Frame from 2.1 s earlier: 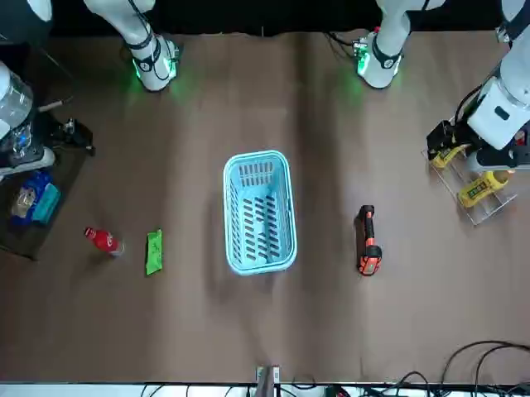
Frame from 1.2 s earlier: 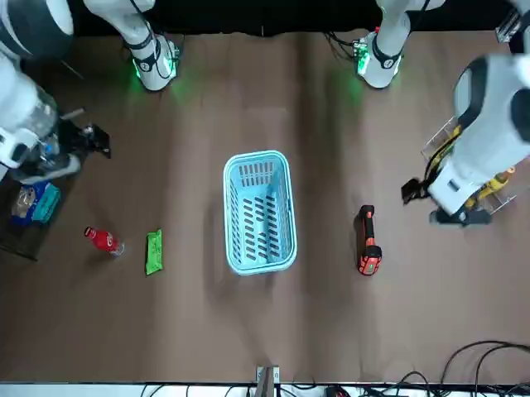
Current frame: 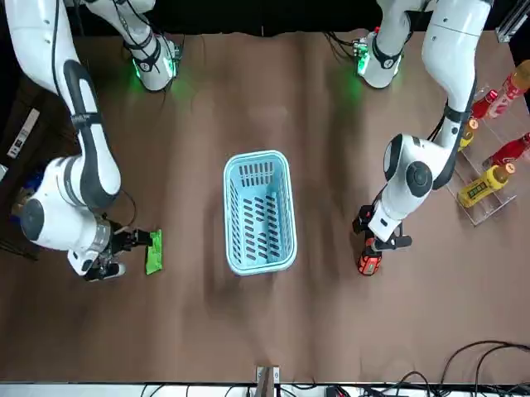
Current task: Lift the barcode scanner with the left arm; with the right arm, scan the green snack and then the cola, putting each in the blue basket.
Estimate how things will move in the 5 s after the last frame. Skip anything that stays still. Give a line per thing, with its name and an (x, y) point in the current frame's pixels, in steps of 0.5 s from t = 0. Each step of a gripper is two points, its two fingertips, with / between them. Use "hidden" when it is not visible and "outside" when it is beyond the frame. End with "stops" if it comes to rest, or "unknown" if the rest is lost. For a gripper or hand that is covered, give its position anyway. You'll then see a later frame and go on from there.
green snack packet: (154, 252) (154, 252) (154, 252) (153, 251) (152, 250) (158, 236) (187, 231) (234, 202) (262, 199) (275, 199) (274, 199)
red and black barcode scanner: (369, 241) (369, 241) (369, 241) (369, 241) (371, 240) (374, 244) (373, 228) (355, 199) (323, 176) (308, 169) (300, 173)
left gripper: (152, 245)/(151, 234) (155, 251)/(153, 241) (157, 257)/(156, 247) (156, 256)/(155, 247) (154, 256)/(152, 248) (157, 247)/(157, 240) (183, 244)/(184, 236) (229, 216)/(231, 208) (259, 209)/(261, 202) (272, 208)/(275, 200) (271, 207)/(274, 199)
right gripper: (355, 227)/(373, 232) (357, 227)/(374, 232) (359, 227)/(375, 231) (362, 227)/(373, 230) (363, 226)/(373, 229) (366, 228)/(377, 231) (367, 212)/(373, 220) (351, 180)/(353, 189) (320, 156)/(321, 166) (304, 149)/(305, 159) (297, 154)/(298, 164)

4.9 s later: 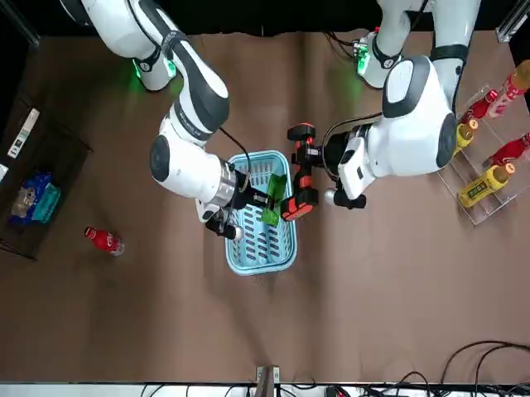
green snack packet: (274, 199) (273, 199) (268, 204) (258, 212) (258, 218) (258, 233) (256, 242) stops
red and black barcode scanner: (301, 172) (293, 176) (301, 183) (323, 196) (337, 199) (341, 202) (342, 205) (342, 206) (343, 206) stops
left gripper: (272, 207)/(274, 199) (271, 207)/(273, 199) (266, 211)/(269, 203) (257, 217)/(260, 207) (257, 222)/(262, 211) (256, 237)/(261, 229) (258, 247)/(264, 237) (246, 238)/(252, 229) (192, 232)/(194, 222) (122, 239)/(120, 228) (100, 245)/(99, 234)
right gripper: (298, 153)/(299, 163) (291, 158)/(291, 168) (298, 164)/(299, 174) (319, 176)/(321, 186) (332, 179)/(335, 189) (337, 182)/(339, 192) (337, 185)/(340, 195) (338, 186)/(340, 196) (339, 186)/(341, 196) stops

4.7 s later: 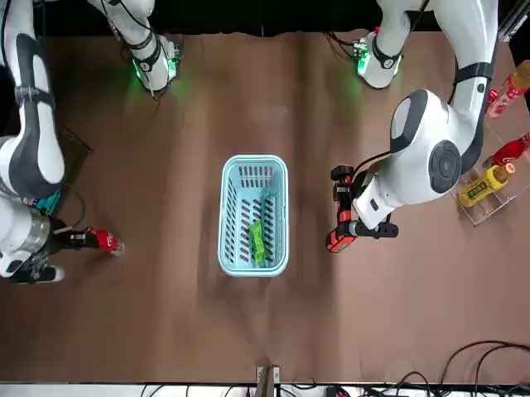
red cola bottle: (104, 241) (104, 241) (105, 242) (105, 242) (112, 239) (121, 236) (153, 222) (205, 196) (230, 184) (246, 178) (249, 176)
red and black barcode scanner: (343, 209) (341, 211) (341, 212) (341, 212) (341, 213) (342, 214) (338, 212) (321, 199) (298, 179) (290, 170) (286, 163)
left gripper: (99, 246)/(97, 234) (101, 244)/(101, 235) (104, 239)/(105, 230) (102, 238)/(103, 228) (107, 235)/(109, 225) (114, 232)/(116, 221) (143, 217)/(147, 206) (192, 190)/(198, 180) (215, 175)/(222, 167) (231, 169)/(239, 160) (235, 167)/(243, 159)
right gripper: (339, 189)/(341, 199) (337, 191)/(340, 201) (337, 192)/(340, 202) (337, 193)/(340, 202) (337, 194)/(340, 203) (338, 195)/(340, 205) (333, 192)/(335, 202) (317, 179)/(318, 189) (296, 159)/(297, 169) (288, 150)/(288, 160) (285, 143)/(285, 153)

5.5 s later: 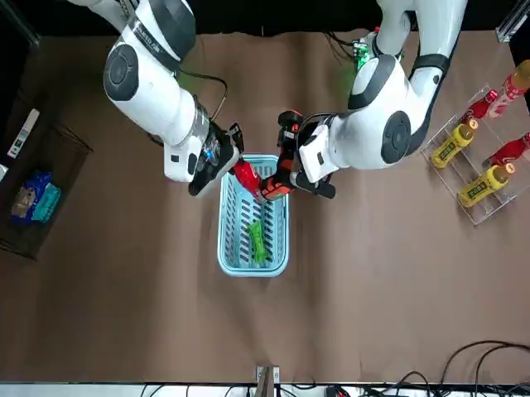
red cola bottle: (247, 178) (246, 183) (245, 187) (247, 197) (249, 201) stops
red and black barcode scanner: (284, 156) (306, 176) (328, 196) (354, 223) (368, 240) stops
left gripper: (234, 169)/(241, 160) (236, 175)/(244, 168) (238, 181)/(248, 176) (242, 189)/(252, 185) (245, 192)/(255, 189) (244, 192)/(257, 189) (241, 193)/(255, 187) (238, 194)/(251, 185) (234, 195)/(247, 182) (160, 222)/(164, 205) (111, 219)/(110, 199)
right gripper: (283, 136)/(283, 146) (303, 156)/(305, 166) (323, 176)/(326, 186) (346, 205)/(354, 212) (360, 223)/(371, 228) (360, 225)/(375, 230) (368, 220)/(382, 228) (382, 213)/(390, 225) (395, 206)/(399, 221) (406, 185)/(409, 202) (417, 148)/(420, 166)

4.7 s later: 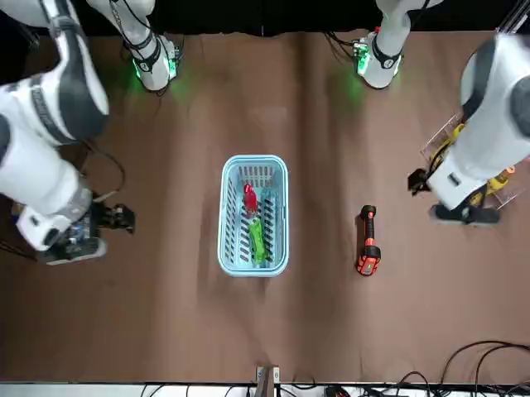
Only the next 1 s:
left gripper: (132, 232)/(132, 213) (100, 213)/(99, 192) (93, 193)/(90, 172)
right gripper: (409, 178)/(412, 195) (422, 133)/(424, 152) (429, 120)/(431, 140)

